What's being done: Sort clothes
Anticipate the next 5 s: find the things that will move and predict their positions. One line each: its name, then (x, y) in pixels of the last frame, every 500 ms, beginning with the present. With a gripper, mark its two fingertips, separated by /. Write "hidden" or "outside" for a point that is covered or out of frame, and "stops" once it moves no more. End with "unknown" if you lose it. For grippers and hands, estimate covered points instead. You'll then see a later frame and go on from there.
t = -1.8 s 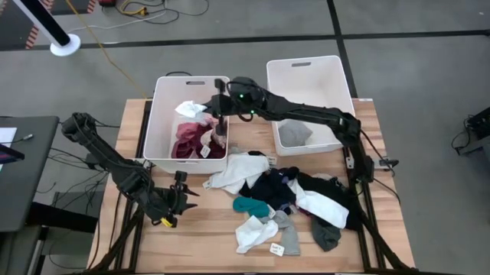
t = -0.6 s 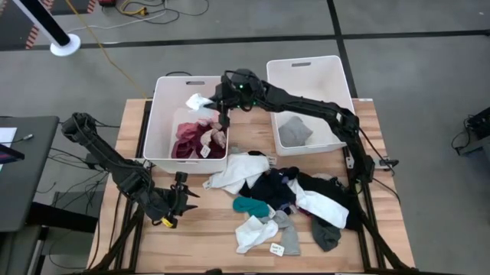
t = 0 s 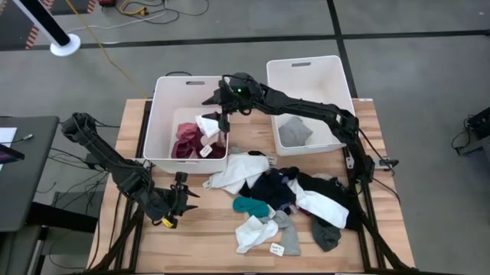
robot's left gripper: (200, 197)/(198, 206) (200, 198)/(198, 206) (202, 201)/(199, 209) (212, 203)/(210, 211) (224, 196)/(222, 203) (228, 190)/(227, 197) (231, 182)/(231, 192) (232, 178)/(232, 187) (232, 182)/(232, 185) (232, 188)/(232, 188) (238, 198)/(238, 198)
robot's right gripper: (202, 117)/(203, 104) (206, 126)/(205, 112) (226, 150)/(221, 135) (251, 177)/(243, 162) (274, 198)/(266, 184) (282, 212)/(274, 197) (286, 222)/(279, 206) (285, 230)/(278, 214) (283, 242)/(276, 226) (280, 245)/(274, 228) (271, 242)/(267, 226)

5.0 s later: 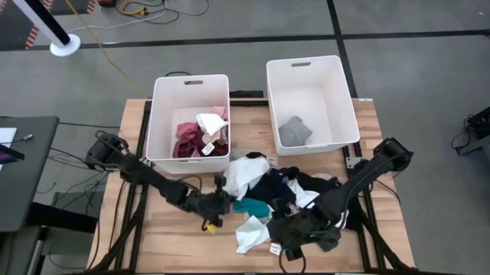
large white garment: (243, 175) (242, 183) (240, 192) (239, 201) (238, 211) (237, 218) (239, 211) (238, 207) (237, 209) (237, 211) (235, 214)
robot's left gripper: (238, 198)/(238, 198) (239, 204)/(239, 204) (237, 214)/(237, 214) (236, 221)/(236, 221) (236, 225)/(236, 225) (236, 224)/(236, 225) (234, 208)/(234, 209) (225, 198)/(225, 198) (222, 195)/(222, 196) (223, 203)/(223, 203) (224, 209)/(224, 209)
robot's right gripper: (271, 242)/(267, 226) (260, 229)/(259, 214) (257, 223)/(258, 208) (246, 222)/(248, 210) (244, 215)/(246, 204) (243, 219)/(244, 207) (244, 223)/(245, 211) (244, 218)/(247, 204) (250, 223)/(254, 208) (243, 223)/(247, 207) (238, 223)/(241, 209)

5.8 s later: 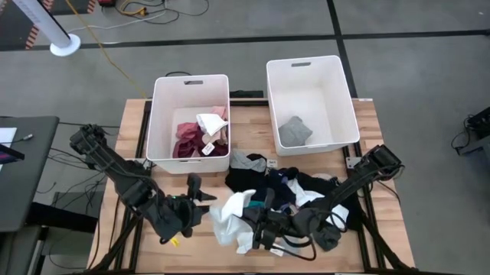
large white garment: (230, 218) (221, 203) (212, 188) (207, 169) (202, 148) (201, 124) (198, 128) (202, 134) (207, 137) stops
robot's left gripper: (217, 198)/(215, 206) (201, 187)/(201, 198) (183, 180)/(184, 191) (179, 187)/(180, 198) (179, 190)/(180, 201) (182, 191)/(183, 202) (193, 198)/(193, 209) (198, 202)/(197, 212) (201, 204)/(200, 215) (205, 206)/(203, 216) (208, 205)/(207, 216)
robot's right gripper: (233, 212)/(233, 212) (224, 204)/(224, 204) (214, 182)/(214, 182) (207, 151)/(207, 151) (202, 127)/(202, 127) (202, 104)/(202, 104) (195, 108)/(195, 108) (198, 109)/(198, 109) (208, 122)/(208, 122) (198, 128)/(198, 128) (199, 131)/(198, 129)

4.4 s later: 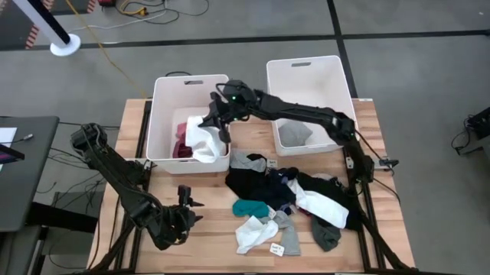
robot's left gripper: (204, 206)/(203, 216) (207, 205)/(206, 215) (209, 206)/(207, 217) (209, 207)/(207, 218) (210, 209)/(208, 219) (212, 208)/(210, 218) (212, 208)/(210, 218) (212, 208)/(210, 219) (214, 216)/(211, 226) (221, 217)/(217, 227) (233, 218)/(229, 228)
robot's right gripper: (199, 126)/(199, 125) (198, 130)/(198, 128) (205, 137)/(204, 131) (212, 134)/(210, 123) (219, 149)/(215, 139) (211, 149)/(209, 143) (205, 142)/(205, 140) (209, 136)/(208, 133) (224, 136)/(223, 132) (264, 155)/(262, 151) (287, 182)/(285, 178)

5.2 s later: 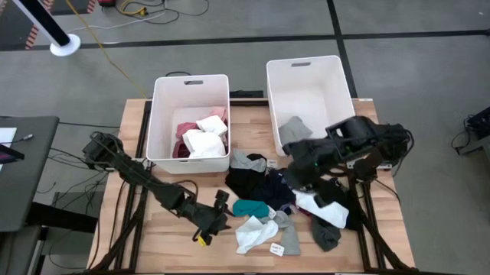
robot's left gripper: (235, 217)/(231, 227) (238, 216)/(233, 226) (238, 216)/(233, 226) (238, 217)/(233, 227) (240, 218)/(236, 227) (244, 211)/(241, 220) (244, 214)/(241, 222) (244, 213)/(244, 214) stops
robot's right gripper: (292, 191)/(289, 187) (307, 200)/(304, 195) (328, 199)/(326, 194) (331, 203)/(329, 199) (319, 223)/(317, 219) (311, 234)/(309, 230) (306, 233)/(305, 229) (305, 232)/(303, 228) (306, 234)/(304, 230) (300, 234)/(298, 230) (285, 236)/(283, 226)

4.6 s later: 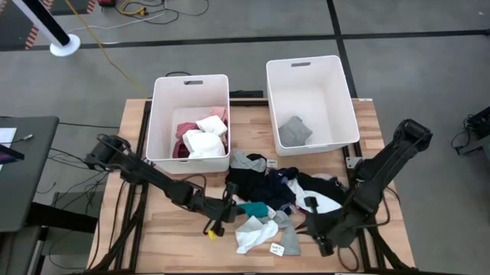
teal sock: (252, 209) (254, 213) (255, 214) (256, 215) (257, 214) (253, 208) (251, 207) (252, 209) (249, 207) (243, 205) (233, 203)
robot's left gripper: (245, 212)/(245, 212) (247, 214)/(247, 214) (249, 216)/(249, 216) (250, 216)/(250, 216) (251, 215)/(251, 215) (249, 211)/(249, 211) (243, 208)/(243, 208) (247, 209)/(247, 209) (246, 205)/(245, 205) (233, 190)/(231, 196) (207, 189)/(205, 199)
robot's right gripper: (297, 233)/(296, 229) (281, 236)/(279, 224) (268, 226)/(268, 216) (264, 220)/(263, 211) (262, 220)/(261, 211) (255, 217)/(255, 208) (253, 216)/(253, 206) (250, 212)/(250, 203) (249, 205)/(249, 205) (244, 206)/(244, 205) (235, 193)/(235, 193)

